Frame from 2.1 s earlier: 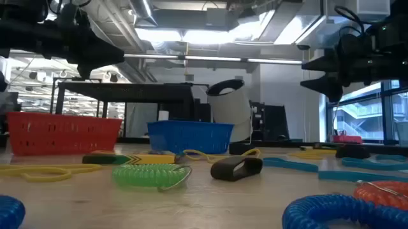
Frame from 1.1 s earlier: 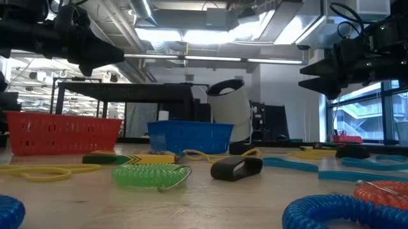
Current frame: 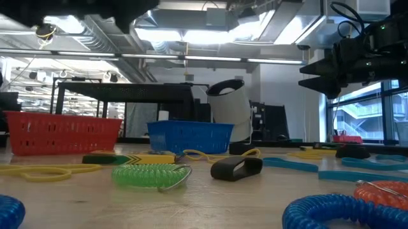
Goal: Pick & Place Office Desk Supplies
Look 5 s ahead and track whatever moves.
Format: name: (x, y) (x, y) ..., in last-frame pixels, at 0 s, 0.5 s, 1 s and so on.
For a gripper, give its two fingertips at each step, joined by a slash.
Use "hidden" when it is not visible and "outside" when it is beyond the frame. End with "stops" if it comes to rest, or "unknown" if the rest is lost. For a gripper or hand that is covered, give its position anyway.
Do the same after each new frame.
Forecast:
yellow rubber band: (221, 155) (221, 155) (221, 155) (221, 155) (221, 156) (221, 155) (242, 125) (213, 78) (126, 58) (91, 88) (82, 95)
robot's left gripper: (163, 3)/outside (197, 43)/(198, 33) (238, 81)/(239, 77) (247, 129)/(246, 129) (252, 158)/(250, 161) (248, 157)/(247, 159) (257, 122)/(257, 122) (210, 20)/(211, 20) (127, 24)/(127, 24) (92, 69)/(92, 69) (85, 58)/(85, 58)
robot's right gripper: (299, 71)/(298, 83) (299, 71)/(298, 84) (299, 71)/(298, 84) (298, 72)/(298, 84) (298, 73)/(298, 86) (298, 74)/(298, 86) (298, 74)/(298, 86) (298, 82)/(302, 100) (299, 87)/(303, 103) stops

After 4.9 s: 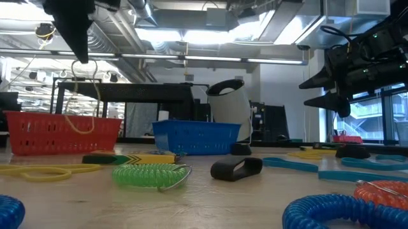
yellow rubber band: (83, 97) (77, 82) hidden hidden hidden hidden hidden hidden hidden hidden hidden
robot's left gripper: (85, 62)/(85, 62) (87, 42)/(87, 42) (65, 85)/(65, 85) (62, 89)/(63, 89) (81, 84)/(86, 83) (164, 38)/(168, 29) (168, 69)/(163, 51) (82, 137)/(46, 127) (31, 169)/outside (11, 188)/outside (107, 94)/(106, 94)
robot's right gripper: (299, 87)/(303, 103) (299, 87)/(303, 103) (299, 87)/(303, 103) (299, 87)/(303, 103) (298, 88)/(304, 103) (300, 92)/(309, 105) (300, 91)/(309, 105) (301, 92)/(311, 104) (302, 89)/(312, 101) stops

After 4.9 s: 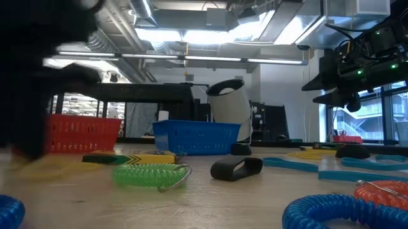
yellow rubber band: (49, 167) hidden hidden hidden (97, 97) (82, 101) (73, 107) hidden hidden hidden hidden
robot's left gripper: (48, 153)/(48, 153) outside outside (177, 50)/(177, 50) (81, 96)/(81, 96) (73, 96)/(73, 96) (70, 97)/(71, 97) (66, 109)/(67, 110) (64, 109)/(72, 112) (133, 90)/(140, 86) (100, 85)/(84, 57)

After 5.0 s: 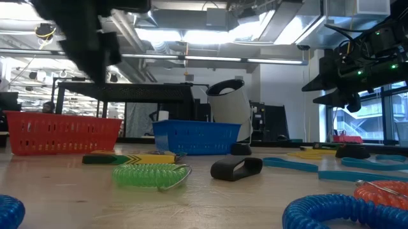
blue rubber band: hidden hidden hidden hidden (138, 69) hidden hidden (123, 78) (73, 109) (71, 117) hidden
robot's left gripper: (100, 85)/(84, 57) outside outside outside (156, 46)/(156, 46) outside outside (112, 75)/(112, 75) (71, 106)/(71, 106) (63, 110)/(66, 111) (88, 99)/(97, 101)

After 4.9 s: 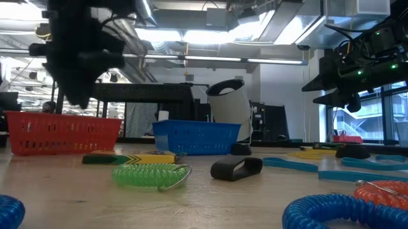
yellow and green utility knife: (130, 159) (130, 159) (130, 159) (130, 159) (122, 159) (111, 159) (110, 159) (110, 159) (107, 159) (106, 159) (112, 159)
robot's left gripper: (77, 104)/(85, 108) (168, 89)/(179, 85) (198, 123)/(209, 123) (158, 140)/(160, 145) (129, 147)/(127, 156) (102, 156)/(85, 167) (156, 120)/(144, 125) (180, 137)/(167, 142) (177, 149)/(162, 153) (171, 159)/(158, 163) (166, 158)/(166, 158)

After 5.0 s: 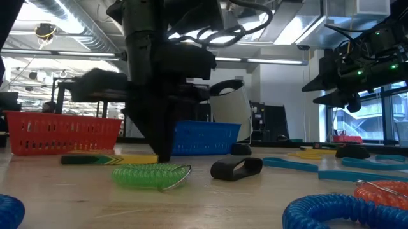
green coil keychain: (151, 176) (151, 176) (152, 176) (154, 176) (156, 176) (150, 179) (146, 181) (164, 182) (186, 180) (198, 176) (187, 173)
robot's left gripper: (166, 158)/(166, 158) (172, 124)/(169, 125) (106, 132)/(97, 136) (138, 146)/(121, 147) (157, 176)/(137, 188) (144, 178)/(125, 186) (143, 166)/(124, 170) (158, 161)/(143, 163) (165, 158)/(151, 161) (192, 148)/(182, 152) (165, 141)/(156, 143)
robot's right gripper: (302, 90)/(312, 101) (302, 90)/(312, 101) (302, 90)/(312, 101) (302, 90)/(312, 101) (302, 90)/(312, 101) (302, 90)/(312, 101) (302, 90)/(312, 101) (302, 90)/(312, 101) (297, 71)/(301, 85) (297, 56)/(295, 70) (296, 54)/(295, 68)

